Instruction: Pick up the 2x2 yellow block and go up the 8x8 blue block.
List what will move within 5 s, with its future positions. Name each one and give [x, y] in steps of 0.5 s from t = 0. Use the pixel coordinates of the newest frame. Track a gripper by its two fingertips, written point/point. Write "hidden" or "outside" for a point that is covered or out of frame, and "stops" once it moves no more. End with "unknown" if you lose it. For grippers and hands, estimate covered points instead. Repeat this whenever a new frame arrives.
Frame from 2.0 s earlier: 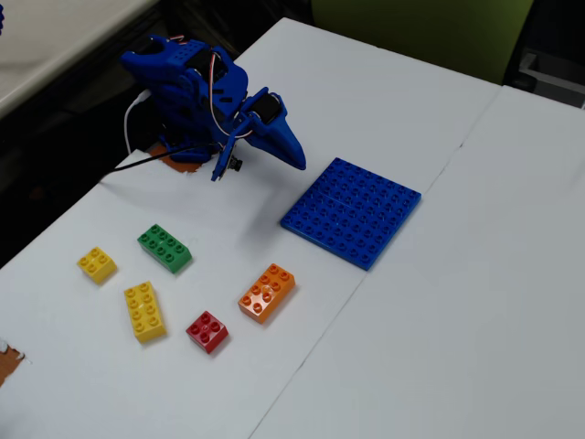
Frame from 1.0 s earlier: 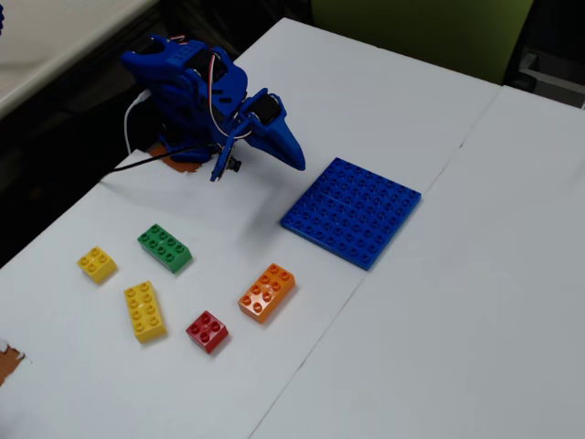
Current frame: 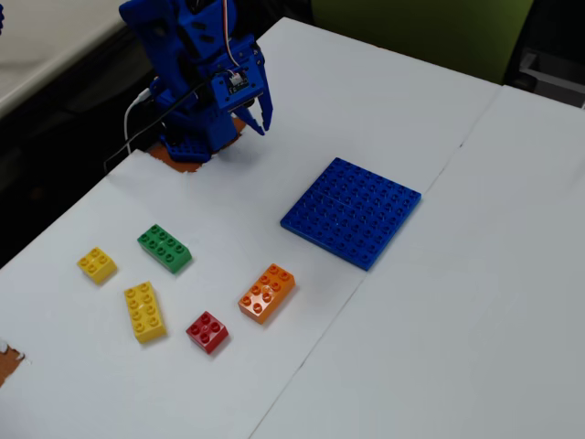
small yellow 2x2 block: [97, 265] [97, 265] [97, 265] [97, 265] [97, 265] [97, 265] [97, 265] [97, 265] [97, 265] hidden [292, 185]
blue robot gripper: [263, 135]/[268, 130] [205, 162]/[210, 157] [135, 195]/[141, 188] [83, 214]/[91, 205] [78, 234]/[96, 217] [73, 254]/[101, 229] [78, 268]/[107, 241] [85, 274]/[110, 252] [106, 264]/[126, 247] [158, 239]/[179, 222] [255, 206]/[277, 185]

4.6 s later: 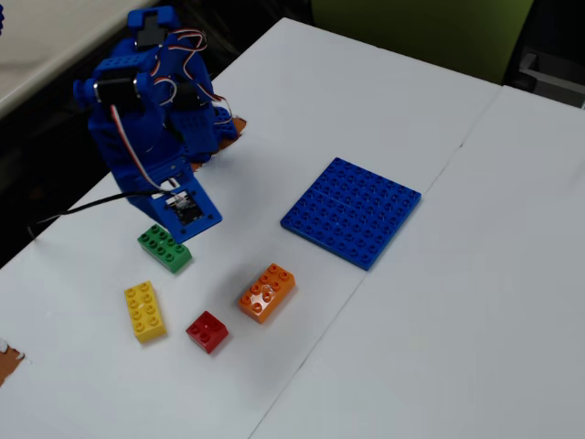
small yellow 2x2 block: hidden [292, 185] [340, 162] [351, 160] [352, 158] [351, 156] [350, 155] [349, 155] [350, 159] stops
blue robot gripper: [168, 234]/[189, 217] [277, 198]/[299, 177] [326, 177]/[343, 154] [337, 174]/[354, 151] [339, 172]/[356, 148] [337, 171]/[355, 147] [335, 170]/[353, 146] [334, 170]/[352, 146] [336, 174]/[353, 150] stops

